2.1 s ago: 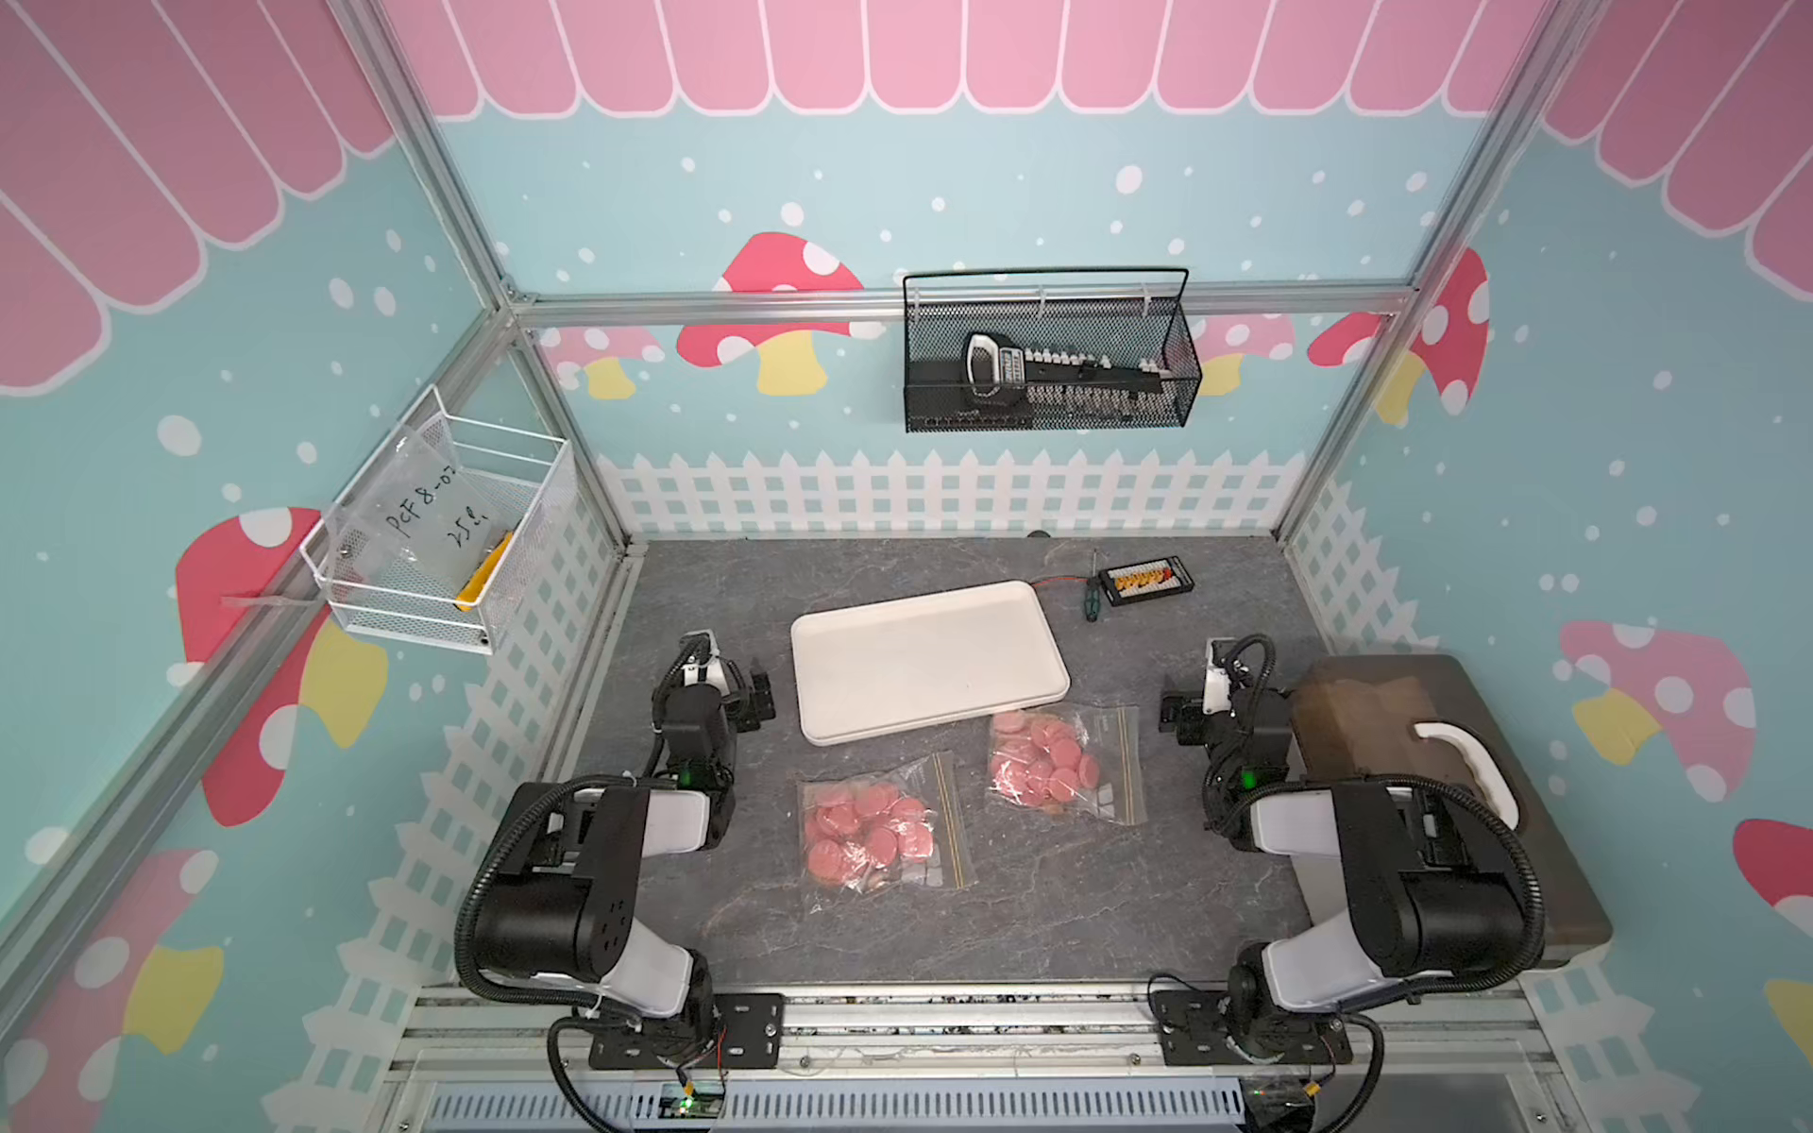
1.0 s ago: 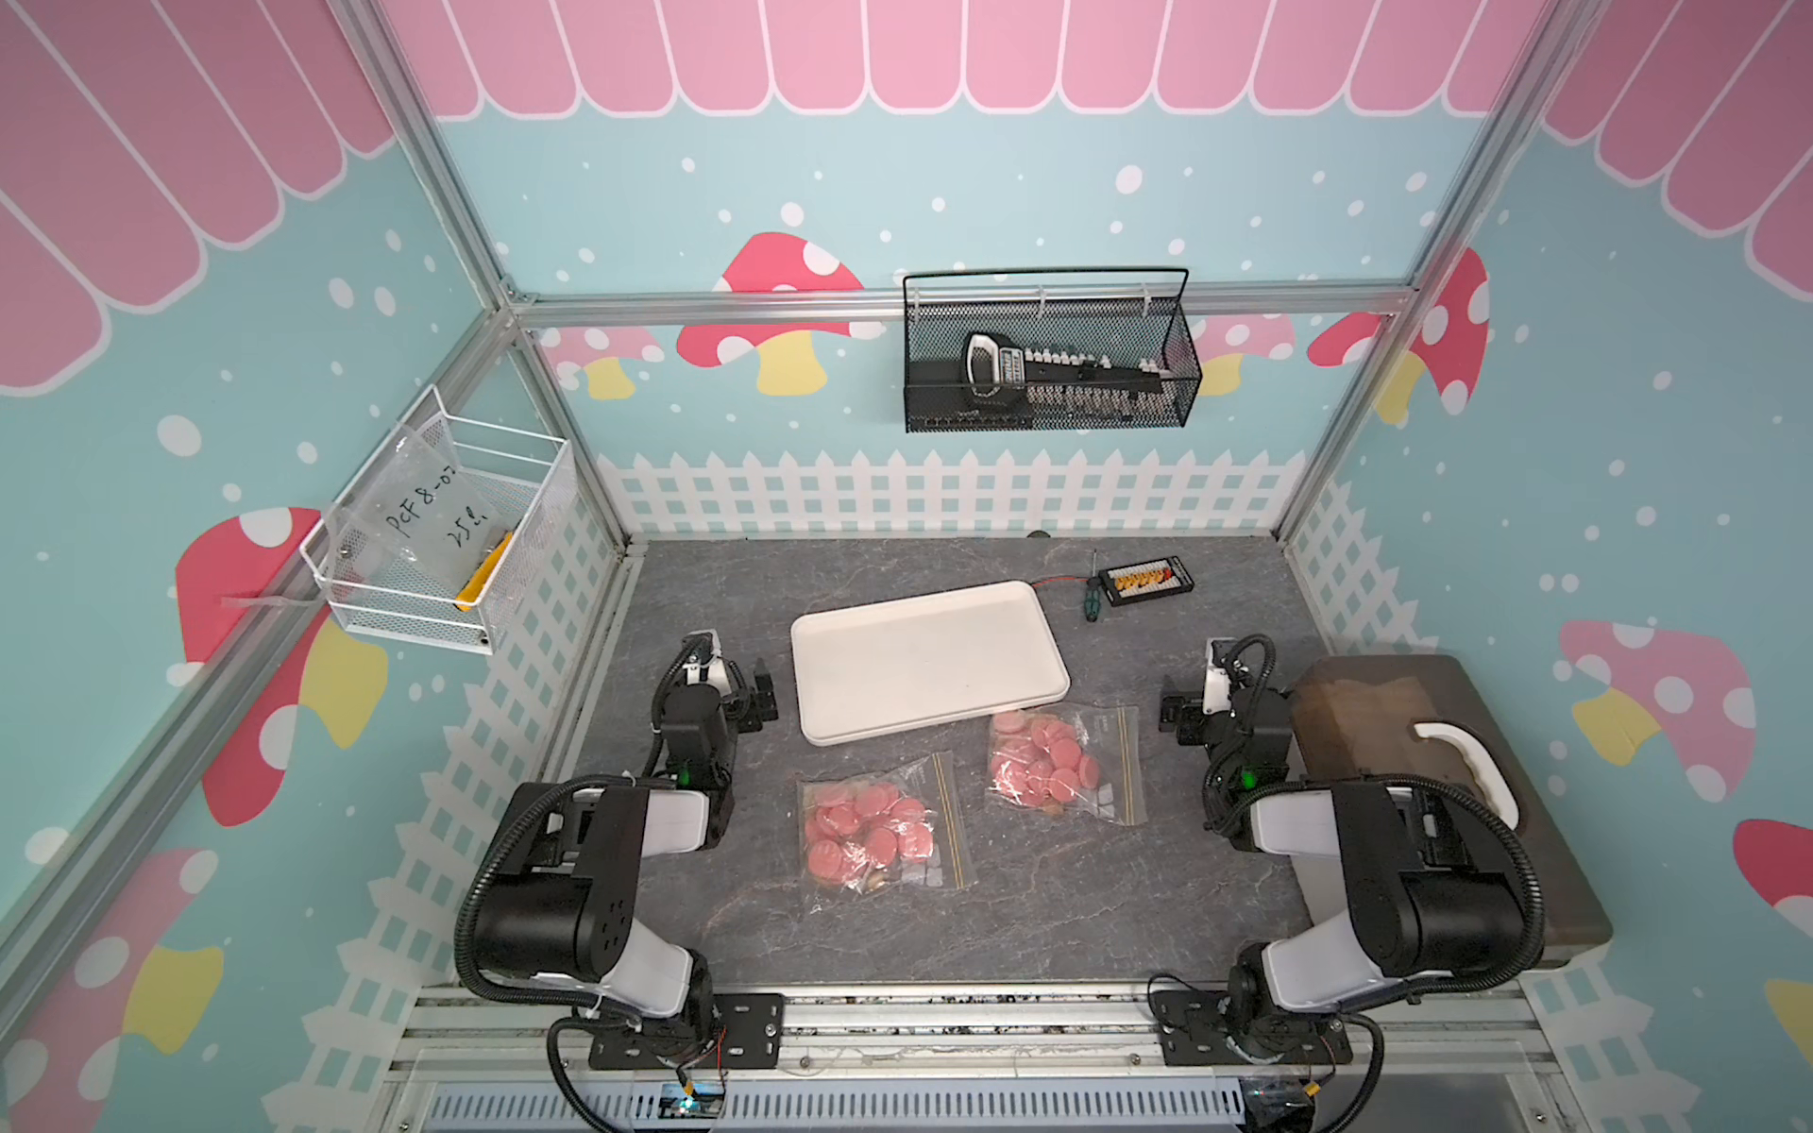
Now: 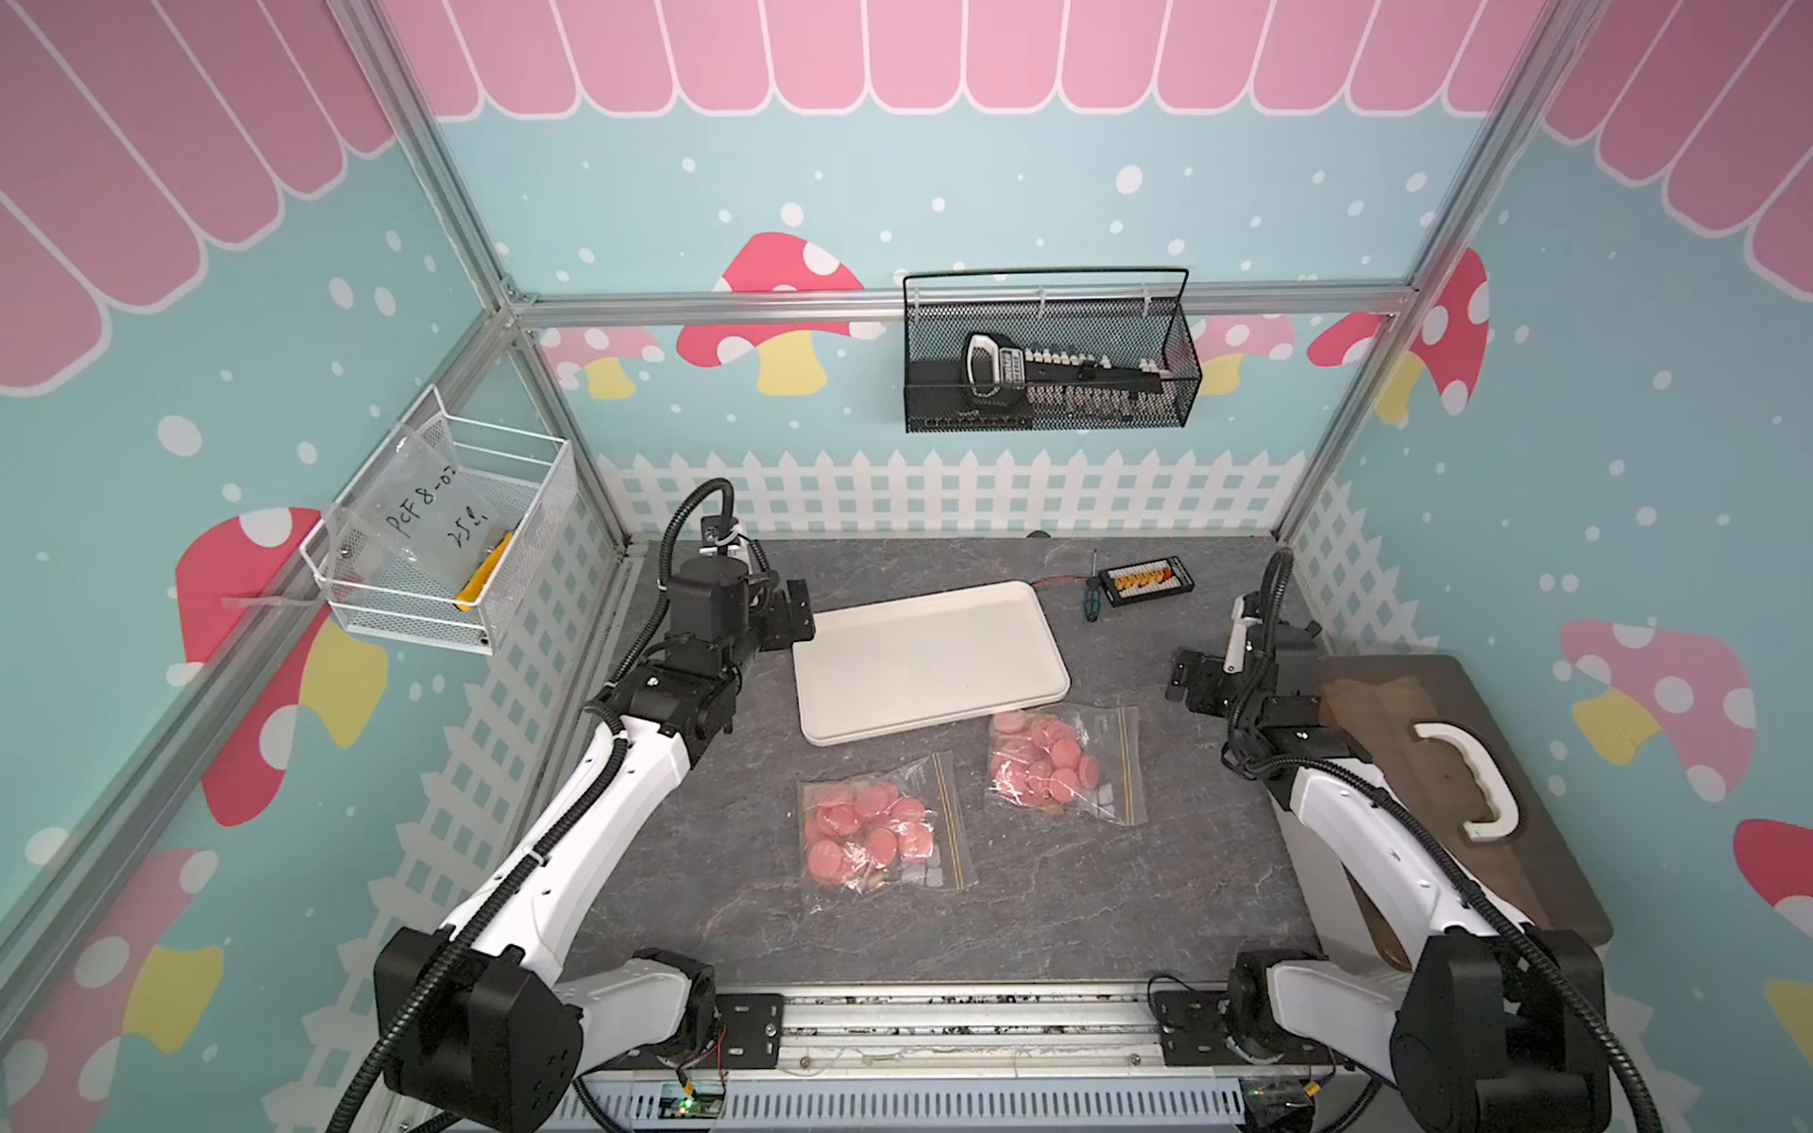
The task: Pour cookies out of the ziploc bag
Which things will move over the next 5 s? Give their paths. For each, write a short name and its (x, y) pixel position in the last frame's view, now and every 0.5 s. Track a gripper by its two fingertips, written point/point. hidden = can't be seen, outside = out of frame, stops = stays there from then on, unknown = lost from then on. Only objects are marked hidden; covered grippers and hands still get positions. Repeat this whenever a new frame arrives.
robot's left gripper: (721, 590)/(799, 584) (801, 622)/(874, 630) (854, 652)/(924, 668) (906, 663)/(974, 684) (924, 673)/(990, 697) stops
robot's right gripper: (1176, 656)/(1248, 670) (1151, 705)/(1209, 721) (1148, 737)/(1196, 755) (1151, 761)/(1199, 779) (1142, 758)/(1188, 775) stops

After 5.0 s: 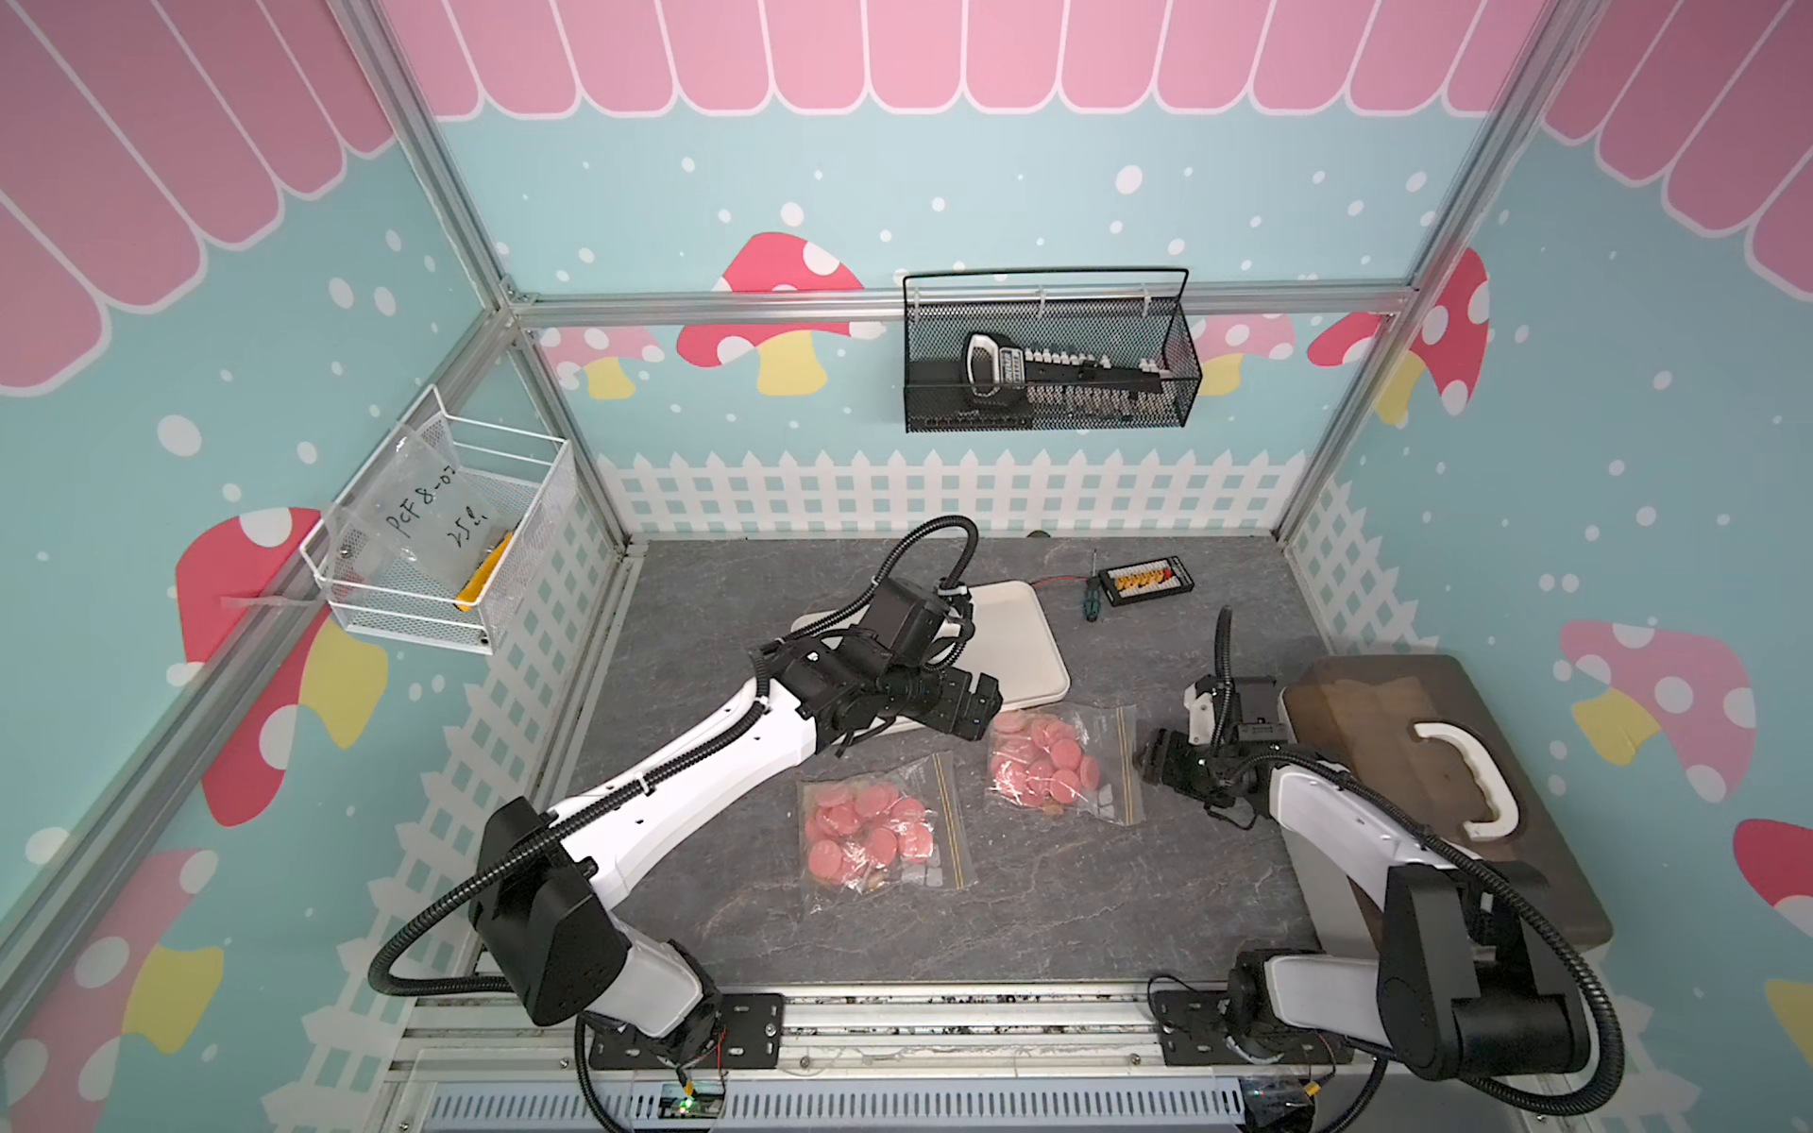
robot's left gripper: (932, 678)/(999, 704) (930, 680)/(996, 706) (928, 680)/(995, 706) (931, 682)/(997, 707) (974, 693)/(1030, 710) (1038, 701)/(1083, 710) (1085, 713)/(1122, 722) (1108, 730)/(1136, 736) (1107, 741)/(1132, 746) stops
robot's right gripper: (1134, 760)/(1177, 775) (1128, 758)/(1161, 770) (1127, 759)/(1144, 765) (1127, 763)/(1133, 765) stops

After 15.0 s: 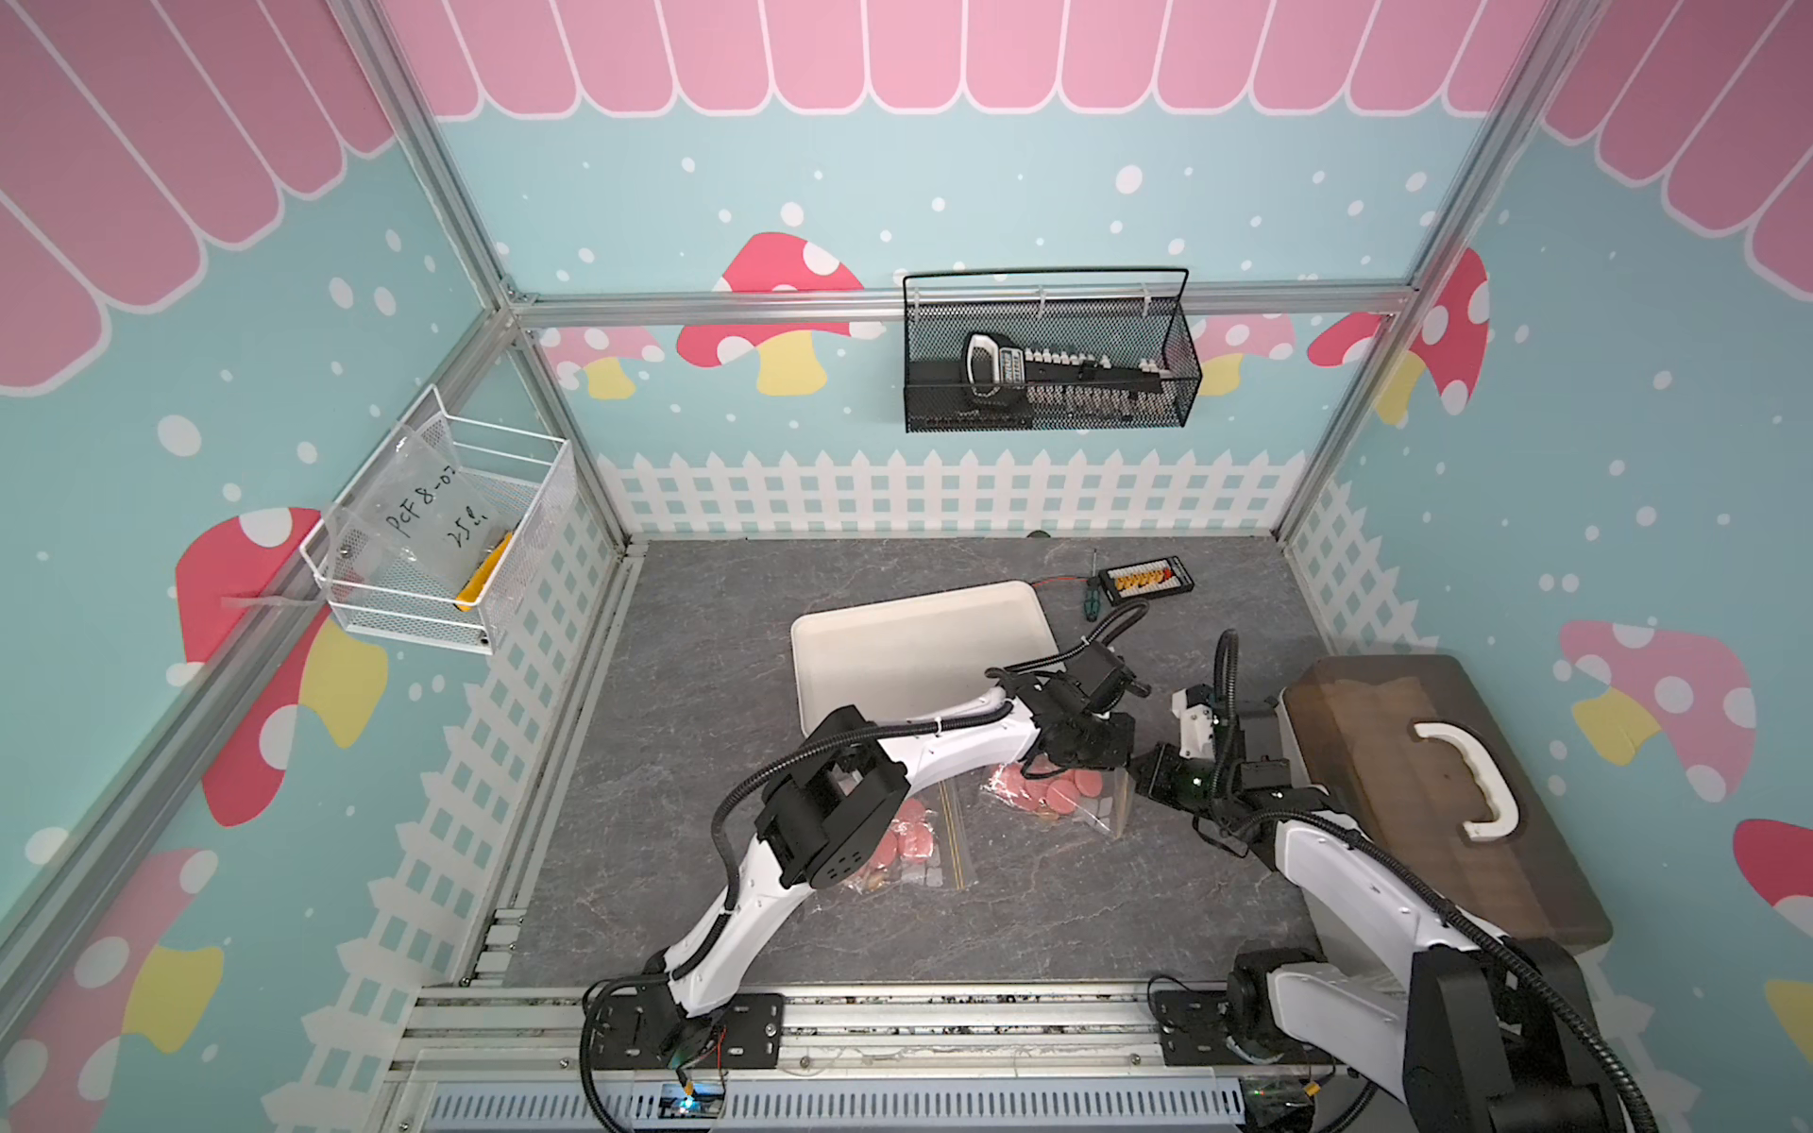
robot's left gripper: (1120, 755)/(1121, 755) (1118, 752)/(1119, 752) (1118, 753)/(1118, 753) (1121, 747)/(1122, 747) (1118, 741)/(1119, 741) (1115, 728)/(1115, 728) (1103, 711)/(1103, 711) (1093, 697)/(1094, 697) stops
robot's right gripper: (1129, 766)/(1130, 766) (1131, 768)/(1132, 769) (1134, 771)/(1135, 772) (1137, 773)/(1139, 774) (1132, 770)/(1141, 774) (1120, 764)/(1139, 774) (1124, 773)/(1129, 776) (1123, 773)/(1137, 780) (1130, 746)/(1171, 757) (1104, 759)/(1140, 763) (1086, 764)/(1113, 763)

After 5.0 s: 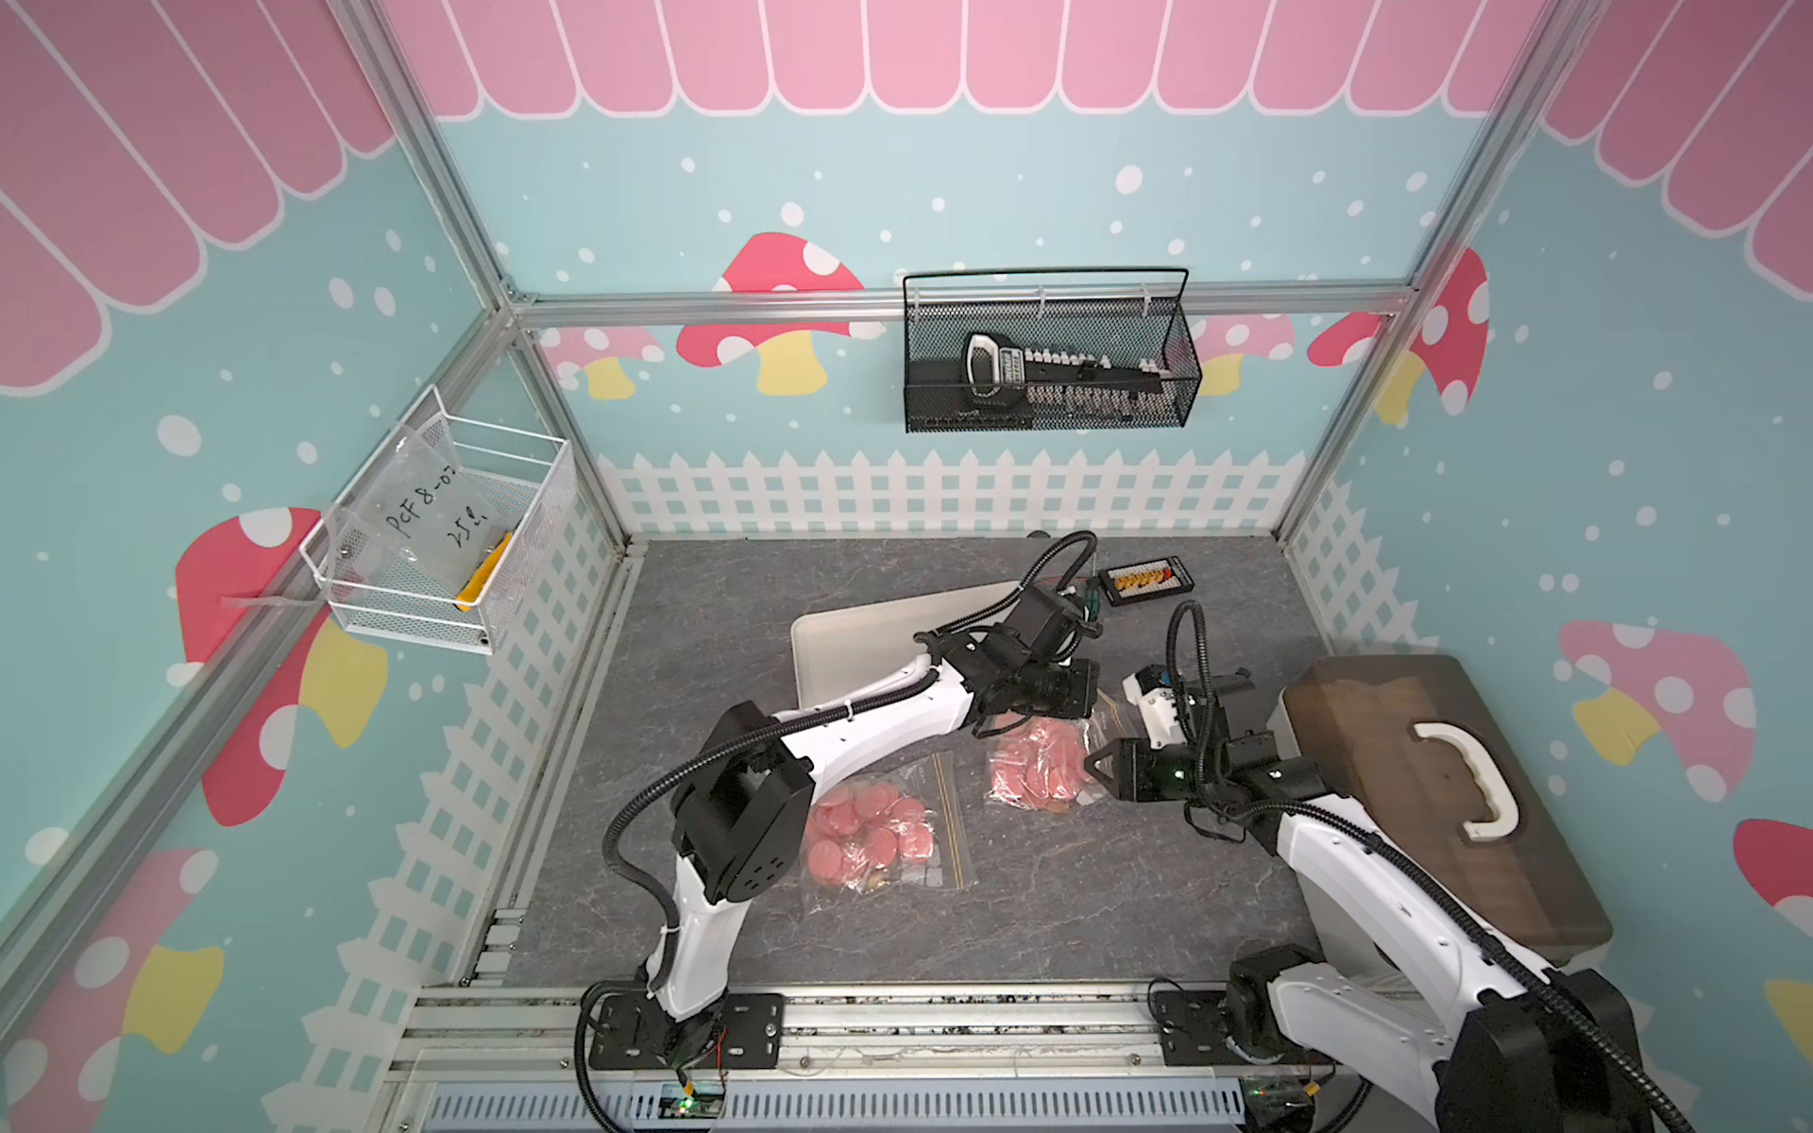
robot's left gripper: (1093, 696)/(1094, 696) (1092, 693)/(1093, 693) (1087, 692)/(1093, 692) (1040, 693)/(1087, 697) (987, 743)/(1024, 750) (987, 781)/(1023, 793) (994, 805)/(1028, 816) (1005, 811)/(1034, 820) (1010, 815)/(1024, 819) stops
robot's right gripper: (1086, 763)/(1112, 763) (1086, 761)/(1103, 760) (1094, 758)/(1095, 758) (1099, 760)/(1100, 760) (1108, 756)/(1110, 757) (1120, 756)/(1122, 757) stops

